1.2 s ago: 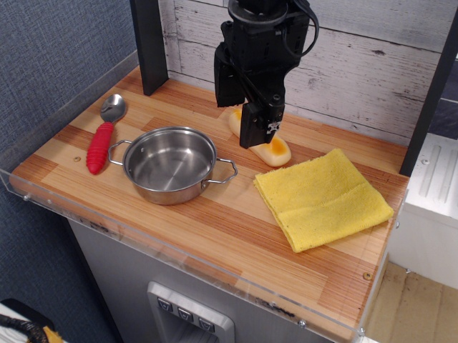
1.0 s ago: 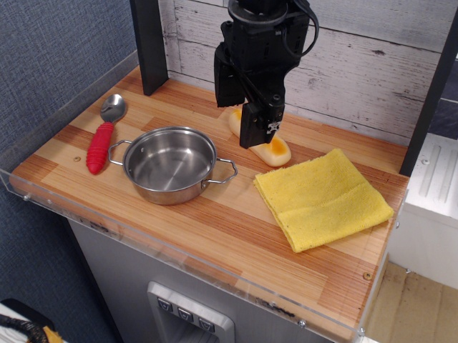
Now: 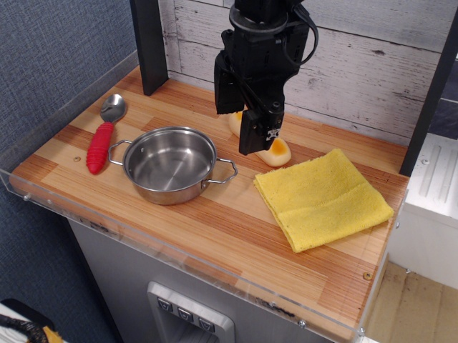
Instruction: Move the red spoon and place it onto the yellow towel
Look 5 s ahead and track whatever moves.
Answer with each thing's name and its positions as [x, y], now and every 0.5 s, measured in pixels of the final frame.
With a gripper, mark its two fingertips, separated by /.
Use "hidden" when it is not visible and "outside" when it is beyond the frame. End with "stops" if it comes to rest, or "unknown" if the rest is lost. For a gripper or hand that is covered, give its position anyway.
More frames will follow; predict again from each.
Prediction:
red-handled spoon: [105, 134] [105, 134] [105, 134] [105, 134] [105, 134] [118, 136] [129, 139] [136, 144] [141, 128] [171, 88] [216, 53]
steel pot: [171, 165] [171, 165] [171, 165] [171, 165] [171, 165] [176, 166] [180, 167] [181, 168] [187, 171] stops
black robot gripper: [228, 111]/[252, 152] [181, 113]/[213, 143] [134, 116]/[171, 141] [90, 116]/[133, 134] [65, 112]/[110, 120] [86, 132]/[127, 140] [104, 145]/[137, 152] [115, 149]/[136, 154] [120, 135]/[140, 141] [147, 99]/[165, 107] [190, 68]/[205, 77]

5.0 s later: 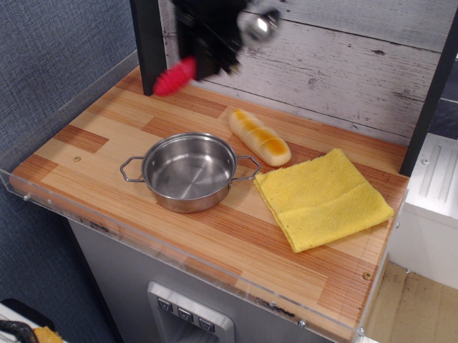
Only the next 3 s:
red-handled spoon: [216, 53] [295, 97] [312, 148] [279, 181] [267, 195] [265, 208] [264, 217]
black robot gripper: [190, 68]/[205, 77] [263, 106]/[274, 120] [280, 153]/[288, 169] [249, 184]/[258, 201] [237, 196]/[246, 214] [244, 177]/[259, 211] [255, 121]/[276, 166]

